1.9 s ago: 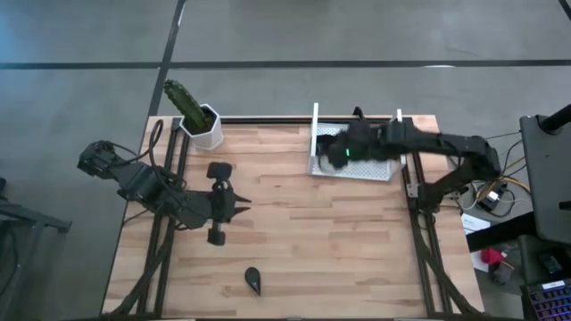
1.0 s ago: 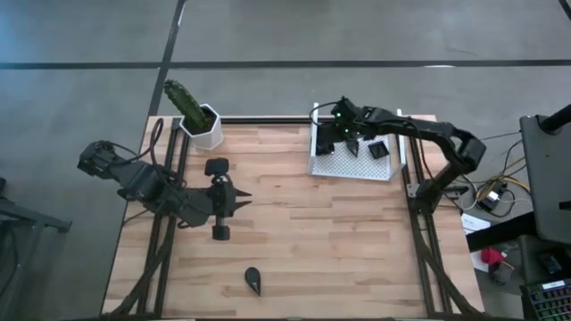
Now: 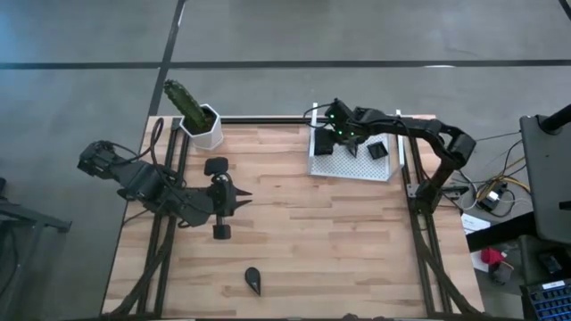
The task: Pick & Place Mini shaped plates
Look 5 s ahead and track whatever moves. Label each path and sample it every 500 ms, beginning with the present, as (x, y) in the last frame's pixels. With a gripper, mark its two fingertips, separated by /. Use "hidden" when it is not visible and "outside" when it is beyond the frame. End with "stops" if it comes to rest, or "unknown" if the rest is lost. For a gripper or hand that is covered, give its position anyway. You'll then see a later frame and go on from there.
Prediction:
black teardrop mini plate: (253, 280) (253, 280) (253, 280) (253, 280) (253, 280) (252, 282) (252, 281) (254, 276) (264, 260) (299, 223) (318, 217)
robot's left gripper: (251, 194)/(252, 199) (246, 195)/(246, 200) (238, 235)/(237, 239) (239, 267)/(237, 271) (251, 283)/(248, 286) (248, 288)/(246, 291) (251, 283)/(249, 286) (251, 282)/(251, 282) (259, 265)/(259, 265) (293, 229)/(293, 229) (320, 217)/(320, 217)
robot's right gripper: (326, 142)/(331, 142) (330, 131)/(335, 131) (332, 147)/(335, 144) (335, 165)/(337, 161) (336, 167)/(337, 163) (337, 167)/(338, 164) (337, 167)/(338, 165) (337, 167)/(338, 164) (337, 167)/(338, 165) (343, 165)/(344, 162) (355, 160)/(355, 157)

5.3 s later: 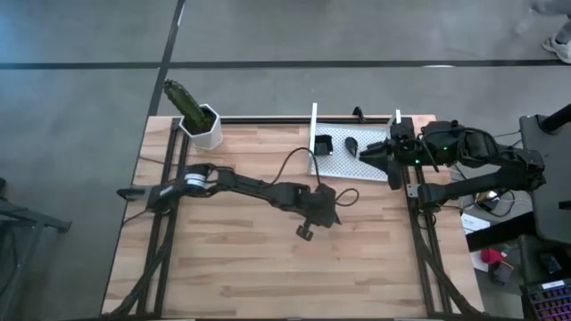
robot's left gripper: (327, 219)/(327, 219) (327, 220)/(327, 220) (327, 220)/(327, 220) (329, 215)/(328, 218) (318, 197)/(318, 201) (297, 178)/(297, 183) (283, 172)/(283, 176) stops
robot's right gripper: (360, 158)/(361, 155) (362, 158)/(362, 155) (362, 158)/(362, 155) (362, 159)/(362, 156) (353, 175)/(354, 172) (341, 190)/(345, 187) (333, 200)/(337, 197) (329, 208)/(332, 204) (329, 209)/(331, 207) (331, 199)/(331, 199) (332, 204)/(334, 203)

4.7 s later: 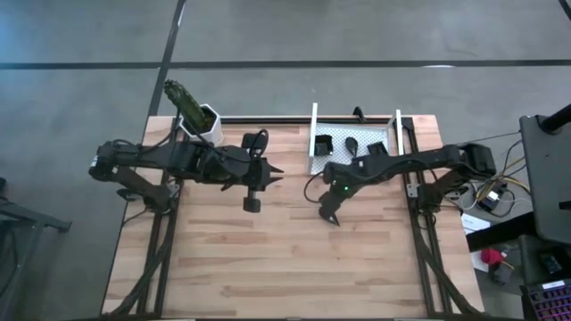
black teardrop mini plate: (329, 215) (329, 215) (330, 214) (333, 212) (335, 190) (343, 157) (345, 153) (348, 149) (351, 145) stops
robot's left gripper: (282, 172)/(282, 177) (282, 173)/(282, 177) (282, 173)/(282, 177) (282, 173)/(282, 177) (282, 173)/(282, 177) (282, 172)/(282, 177) (281, 163)/(280, 168) (280, 162)/(280, 166) (280, 162)/(280, 166) (268, 151)/(269, 154) (232, 145)/(232, 145)
robot's right gripper: (331, 197)/(331, 197) (333, 211)/(335, 208) (330, 213)/(332, 212) (330, 213)/(330, 213) (336, 191)/(336, 191) (346, 157)/(346, 157) (359, 145)/(359, 145) (356, 145)/(356, 145) (351, 140)/(356, 141) (345, 119)/(345, 118) (333, 143)/(333, 143)

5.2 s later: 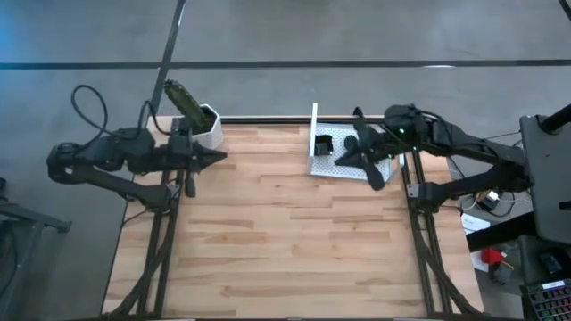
robot's left gripper: (227, 154)/(227, 154) (206, 159)/(206, 159) (184, 157)/(184, 157) (166, 155)/(166, 155) (170, 159)/(170, 159) (194, 170)/(194, 170) (219, 183)/(219, 183) (225, 189)/(225, 189) stops
robot's right gripper: (335, 162)/(335, 162) (351, 171)/(351, 171) (369, 172)/(369, 172) (395, 172)/(395, 172) (412, 169)/(412, 169) (394, 173)/(394, 173) (372, 182)/(372, 182) (368, 183)/(368, 183) stops

